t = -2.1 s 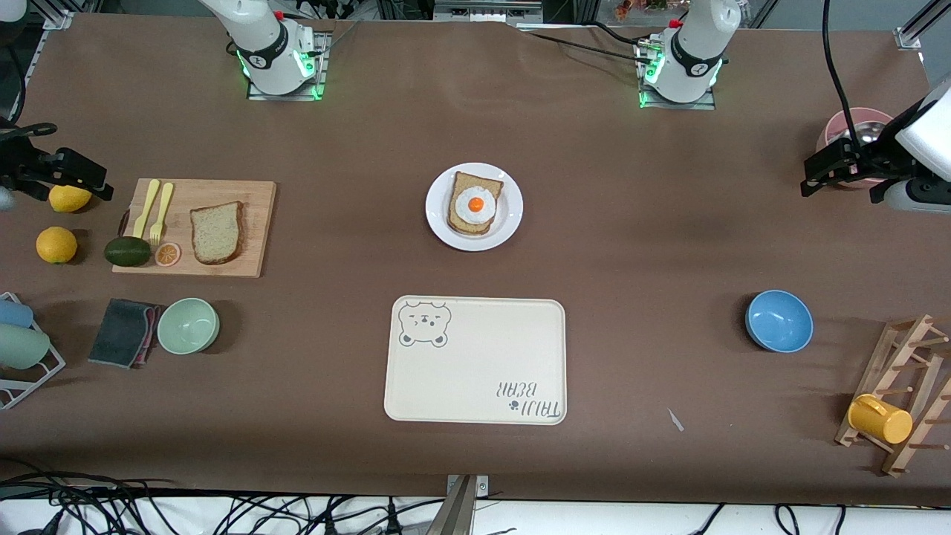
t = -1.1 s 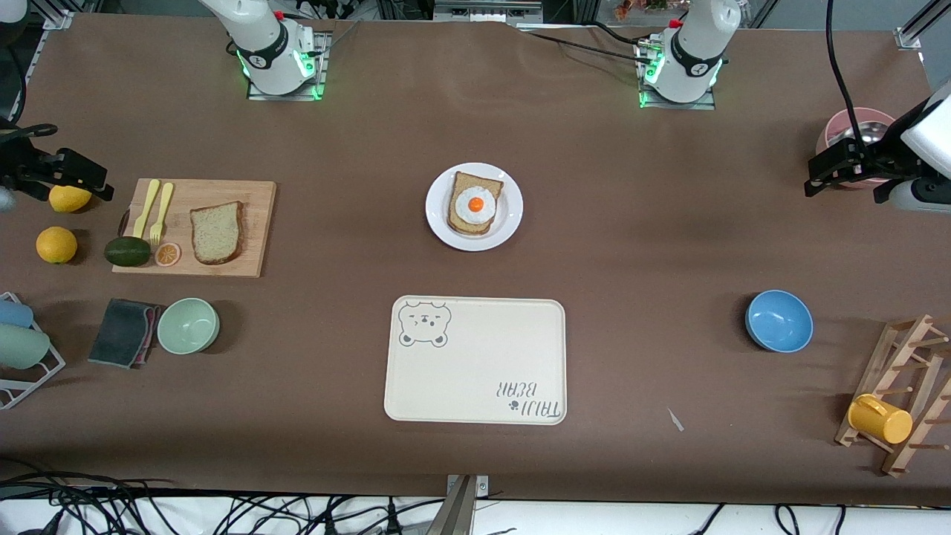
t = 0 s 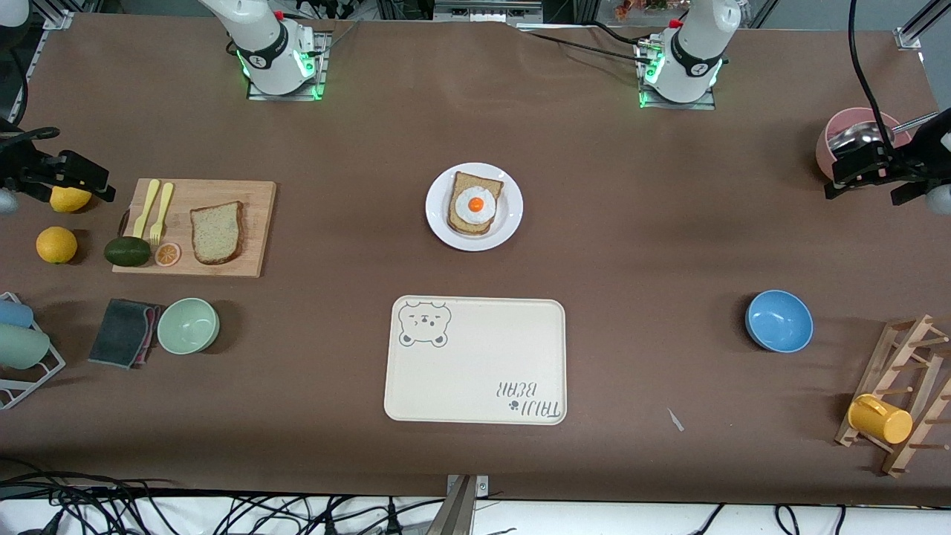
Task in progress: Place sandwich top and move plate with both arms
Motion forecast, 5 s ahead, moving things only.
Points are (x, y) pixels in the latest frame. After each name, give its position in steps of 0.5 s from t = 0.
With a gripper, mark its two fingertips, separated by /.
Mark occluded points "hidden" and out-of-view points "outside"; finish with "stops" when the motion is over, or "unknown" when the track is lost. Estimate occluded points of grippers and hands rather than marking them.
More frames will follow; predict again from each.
plain bread slice: (217, 233) (217, 233) (217, 233) (217, 233) (217, 233) (217, 233) (220, 232) (248, 225) (330, 213) (413, 207) hidden
robot's left gripper: (828, 192)/(890, 198) (831, 194)/(894, 199) (810, 211)/(867, 215) (779, 218)/(810, 225) (760, 220)/(776, 229) (729, 231)/(744, 241) (701, 223)/(709, 239) (668, 229)/(674, 244) (628, 230)/(636, 246) (603, 224)/(611, 241) (587, 222)/(598, 239)
robot's right gripper: (52, 196)/(110, 196) (66, 203)/(123, 203) (125, 236)/(174, 237) (188, 243)/(232, 251) (216, 238)/(248, 246) (229, 242)/(236, 244) (229, 246)/(232, 246) (255, 242)/(258, 243) (343, 227)/(345, 228) (425, 215)/(427, 216) (468, 214)/(470, 215)

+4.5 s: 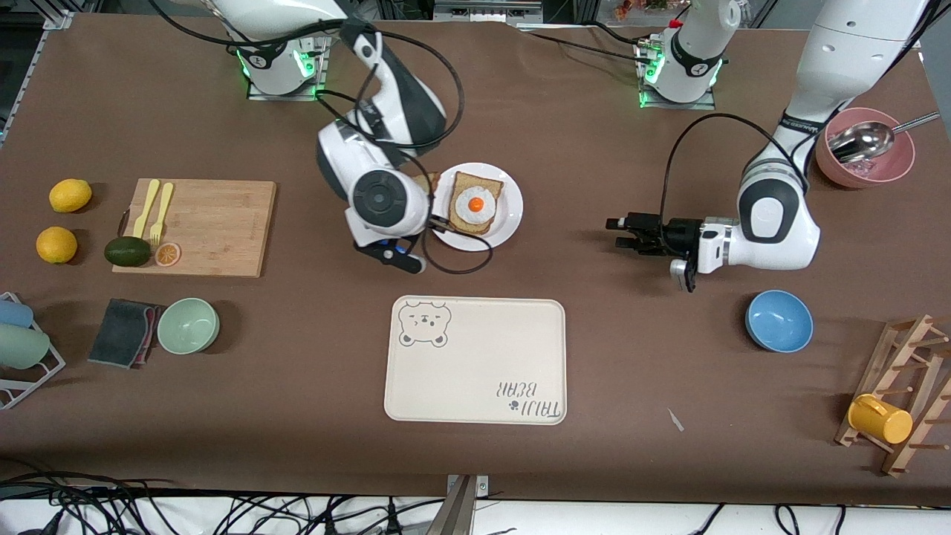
plain bread slice: (413, 207) hidden hidden hidden hidden (468, 205) stops
robot's left gripper: (605, 224)/(614, 241) (588, 222)/(599, 239) (581, 220)/(590, 237) (559, 217)/(571, 233) (536, 212)/(547, 228) (516, 205)/(527, 221) (509, 205)/(518, 217) (504, 205)/(512, 215) stops
robot's right gripper: (419, 216)/(422, 217) (466, 214)/(468, 215) (477, 210)/(481, 212) (471, 207)/(494, 220) (416, 219)/(456, 234) (299, 247)/(349, 253) (162, 239)/(221, 240) (118, 223)/(178, 224) (93, 218)/(151, 218) (63, 185)/(122, 189) (73, 179)/(131, 186)

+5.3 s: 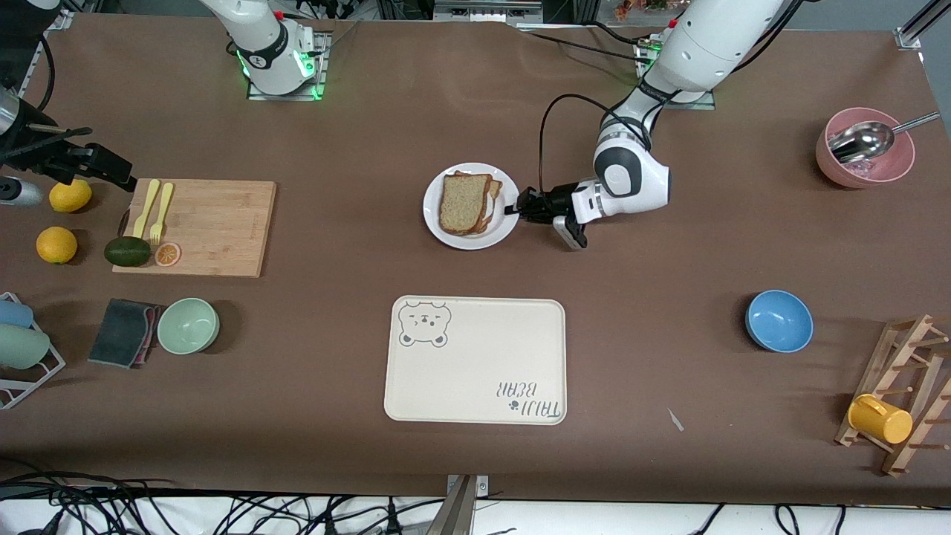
plain bread slice: (464, 204) (469, 215) (477, 236) (483, 278) (475, 315) (463, 329) (459, 337) (462, 343) stops
white plate: (471, 207) (477, 217) (484, 237) (491, 277) (484, 312) (472, 326) (468, 334) (472, 340) stops
toast with fried egg: (471, 204) (477, 214) (484, 233) (491, 272) (484, 308) (472, 322) (468, 329) (472, 335) stops
robot's left gripper: (504, 212)/(505, 213) (509, 219)/(510, 220) (518, 237)/(518, 238) (533, 276)/(534, 277) (525, 318)/(525, 318) (505, 329)/(506, 330) (505, 336)/(506, 336) (511, 342)/(511, 343) (509, 341)/(510, 341) (508, 343)/(518, 346) (523, 347)/(538, 353)

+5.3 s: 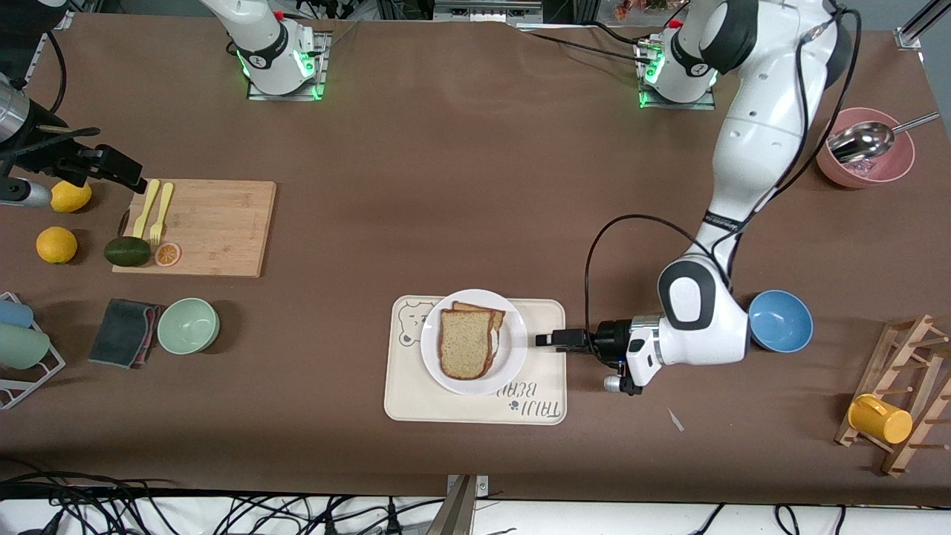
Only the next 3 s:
robot's left gripper: (535, 339)/(554, 345) (601, 300)/(633, 307) (744, 263)/(788, 268) (804, 236)/(854, 239) (840, 167)/(905, 170) (830, 164)/(896, 167) (822, 186)/(884, 190)

